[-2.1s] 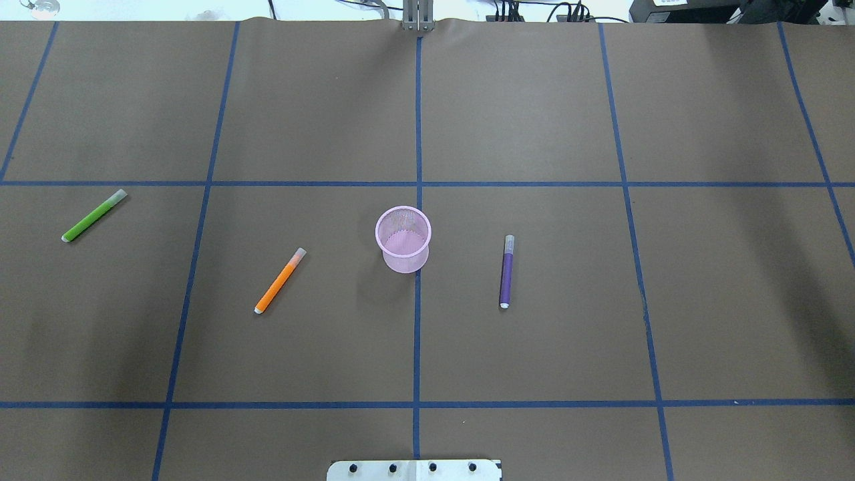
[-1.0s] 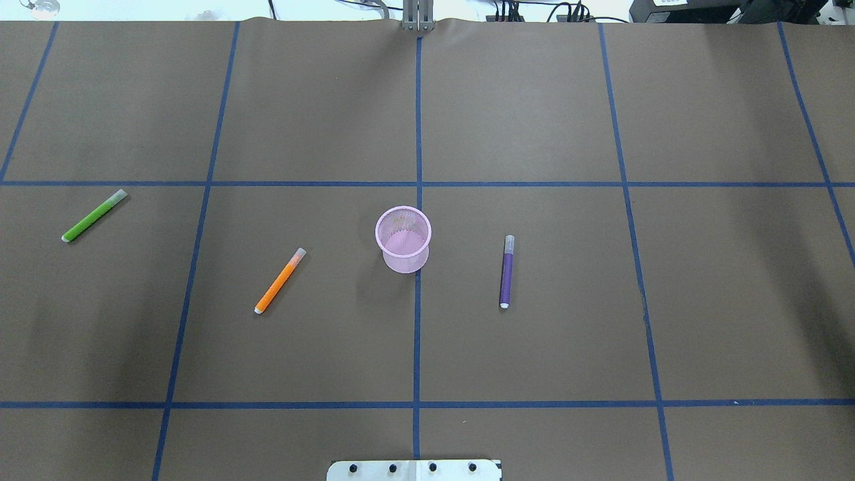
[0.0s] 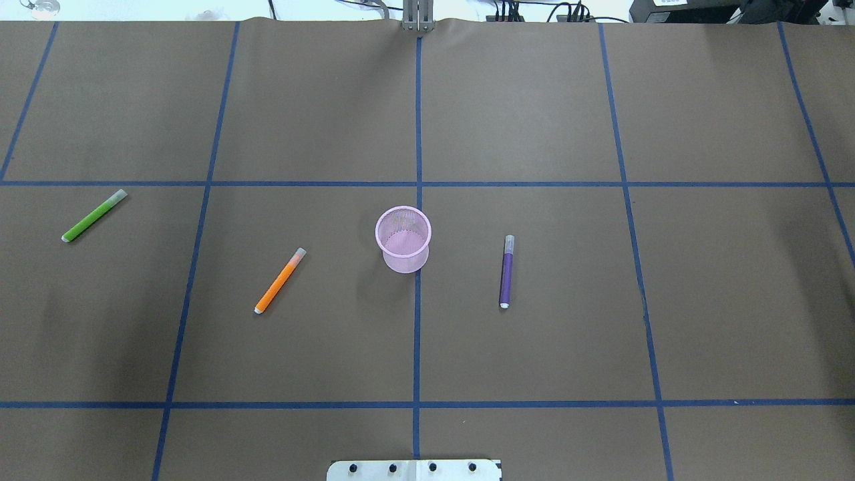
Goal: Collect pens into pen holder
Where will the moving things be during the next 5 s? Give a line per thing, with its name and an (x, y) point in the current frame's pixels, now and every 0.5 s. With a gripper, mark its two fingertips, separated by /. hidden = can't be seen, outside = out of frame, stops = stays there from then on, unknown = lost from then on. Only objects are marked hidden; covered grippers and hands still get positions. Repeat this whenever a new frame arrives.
yellow pen: hidden hidden hidden hidden hidden hidden (808, 187) (632, 173) (500, 171) (443, 183) (420, 202)
robot's left gripper: outside outside outside outside outside outside outside outside outside outside outside/(5, 162)
robot's right gripper: outside outside outside outside outside outside (797, 175)/(805, 173) (627, 152)/(636, 153) (497, 148)/(506, 152) (441, 165)/(451, 169) (427, 178)/(436, 182)

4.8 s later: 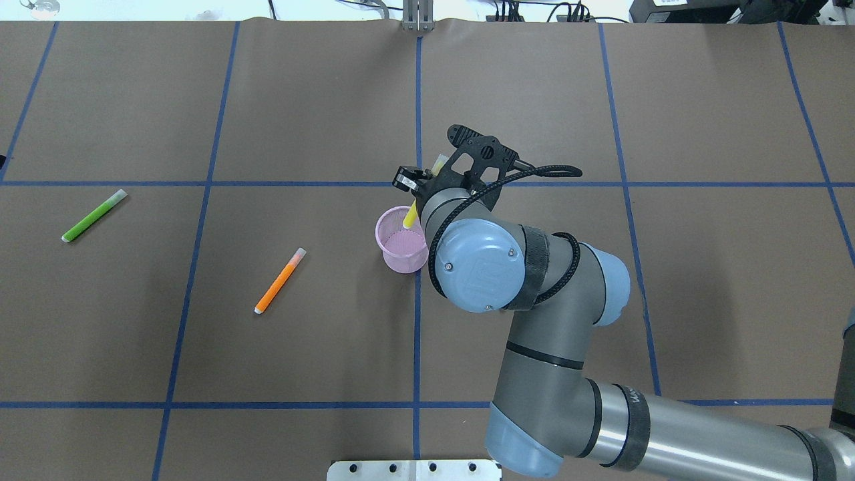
yellow pen: (425, 192) (410, 223) (399, 244) stops
green pen: (95, 215) (95, 215) (95, 215) (95, 215) (95, 215) (94, 215) (102, 205) (170, 188) (279, 183) (352, 186) (403, 195)
robot's left gripper: outside/(1, 165) outside/(33, 169) (47, 178)/(88, 198) (91, 194)/(118, 218) (93, 196)/(114, 219) (95, 198)/(113, 217) (107, 202)/(112, 207) (154, 163)/(161, 169) (308, 181)/(316, 187) (397, 176)/(405, 182) (411, 178)/(419, 185)
robot's right gripper: (427, 176)/(436, 181) (418, 178)/(441, 188) (430, 167)/(481, 194) (525, 144)/(575, 169) (572, 158)/(623, 177) (575, 158)/(626, 177) (573, 155)/(624, 174) (589, 151)/(640, 171) (605, 161)/(656, 180) stops

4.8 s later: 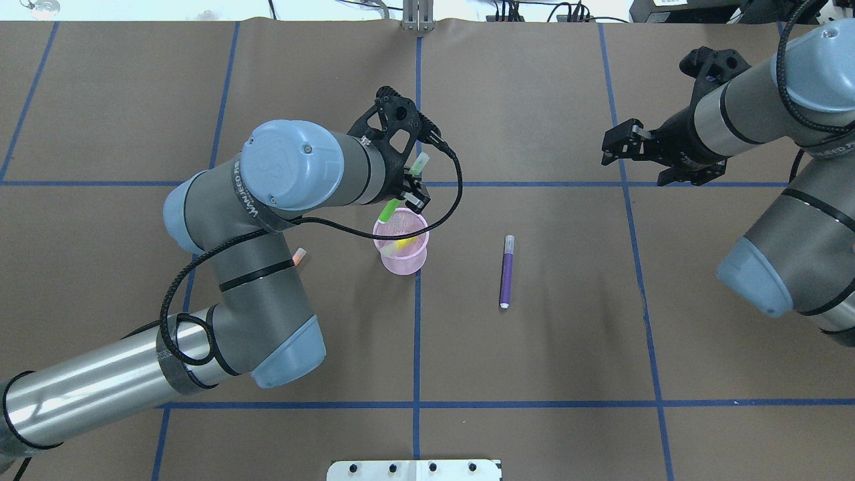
green pen: (402, 188) (404, 208) (406, 227) (406, 235) stops
robot's left gripper: (408, 174)/(416, 180) (416, 188)/(423, 194) (412, 189)/(424, 200) (402, 177)/(432, 204) (342, 165)/(376, 183) (291, 169)/(327, 184) (272, 174)/(308, 186) (270, 174)/(307, 186) stops
robot's right gripper: (604, 161)/(655, 180) (604, 161)/(655, 180) (604, 161)/(654, 180) (595, 174)/(645, 192) (546, 214)/(596, 230) (497, 236)/(543, 251) (491, 243)/(530, 253) (496, 251)/(533, 257) (498, 259)/(534, 265) stops

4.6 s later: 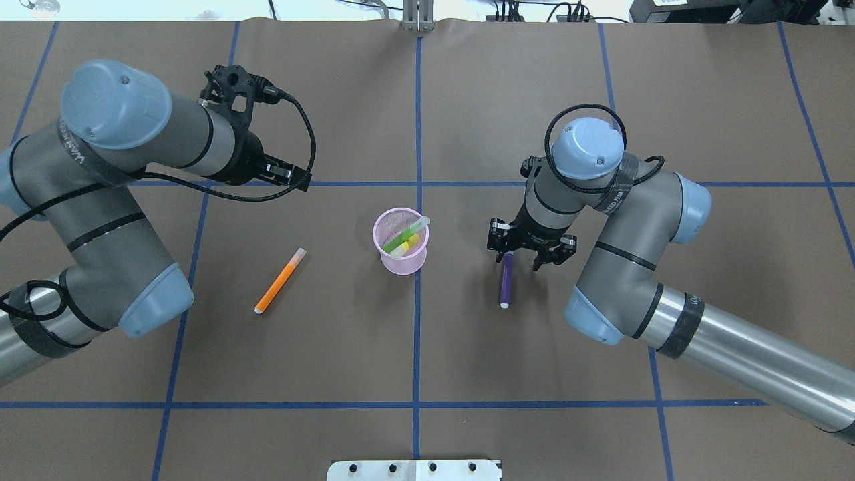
purple pen: (506, 271) (507, 271) (507, 271) (508, 271) (486, 247) (458, 222) (433, 200) hidden hidden hidden (391, 227)
robot's right gripper: (498, 260)/(532, 267) (496, 261)/(528, 268) (498, 265)/(524, 271) (504, 267)/(512, 269) (481, 242)/(490, 245) (452, 209)/(461, 213) (434, 192)/(443, 196) (418, 200)/(427, 203) (406, 208)/(416, 211) (405, 207)/(415, 210) (402, 203)/(424, 208)

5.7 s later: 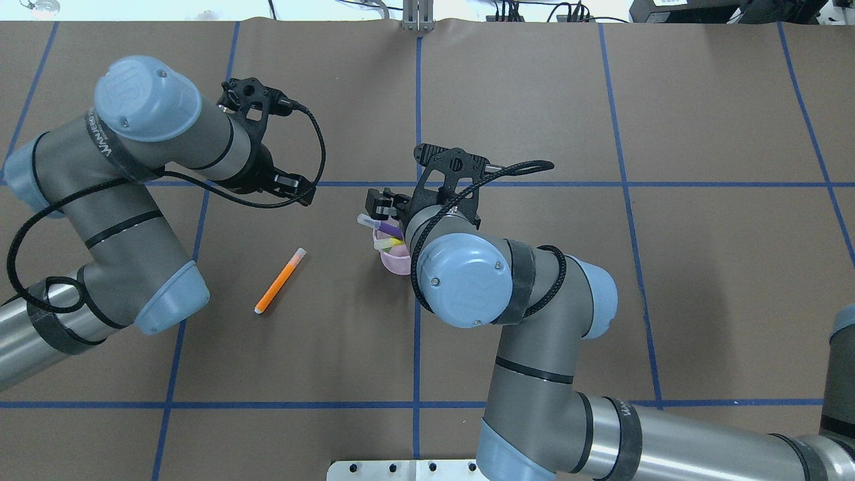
orange pen: (281, 281) (281, 281) (281, 281) (281, 281) (281, 281) (281, 281) (278, 280) (278, 276) (285, 257) (303, 219) (335, 209)
robot's left gripper: (265, 194)/(307, 206) (276, 227)/(313, 239) (272, 244)/(302, 261) (282, 251)/(308, 268) (283, 253)/(305, 268) (282, 256)/(303, 269) (281, 258)/(300, 270) (285, 264)/(292, 268) (293, 238)/(300, 242) (321, 187)/(329, 191) (401, 173)/(410, 176)
robot's right gripper: (401, 192)/(456, 203) (456, 171)/(509, 185) (504, 166)/(557, 176) (514, 163)/(567, 172) (515, 162)/(567, 172) (514, 162)/(566, 171) (513, 160)/(565, 171) (511, 157)/(563, 168) (516, 149)/(568, 161) (519, 145)/(571, 157) (525, 142)/(577, 154)

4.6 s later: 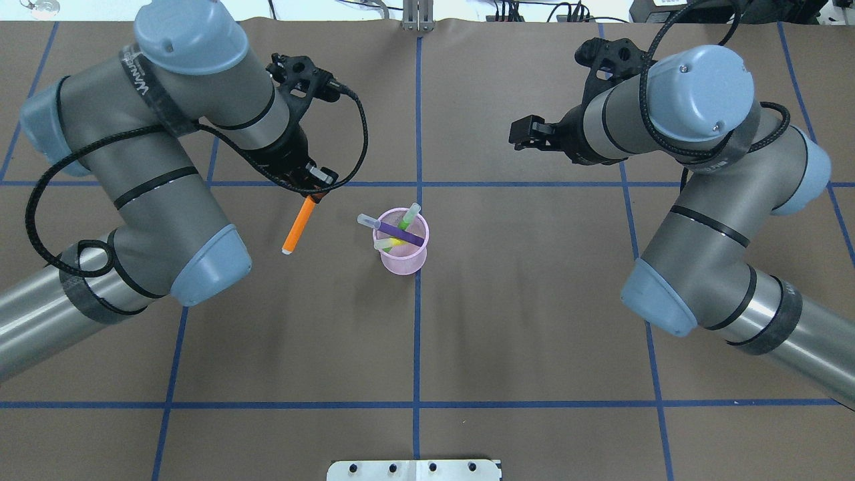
orange pen: (305, 215) (338, 209) (372, 202) (406, 196) (412, 199) (414, 204) (403, 214) (401, 223) stops
robot's left gripper: (331, 184)/(339, 188) (406, 171)/(415, 174) (422, 167)/(431, 169) (412, 174)/(420, 177) (411, 178)/(419, 180) (414, 188)/(423, 190) (398, 197)/(407, 200) (383, 196)/(418, 205) (333, 178)/(382, 190) (141, 167)/(185, 187) outside
robot's right gripper: (519, 144)/(572, 156) (525, 142)/(578, 154) (526, 142)/(579, 154) (527, 143)/(579, 155) (527, 144)/(579, 156) (528, 144)/(580, 156) (528, 144)/(580, 156) (527, 144)/(579, 156) (551, 146)/(603, 156) (678, 146)/(730, 149) (851, 165)/outside

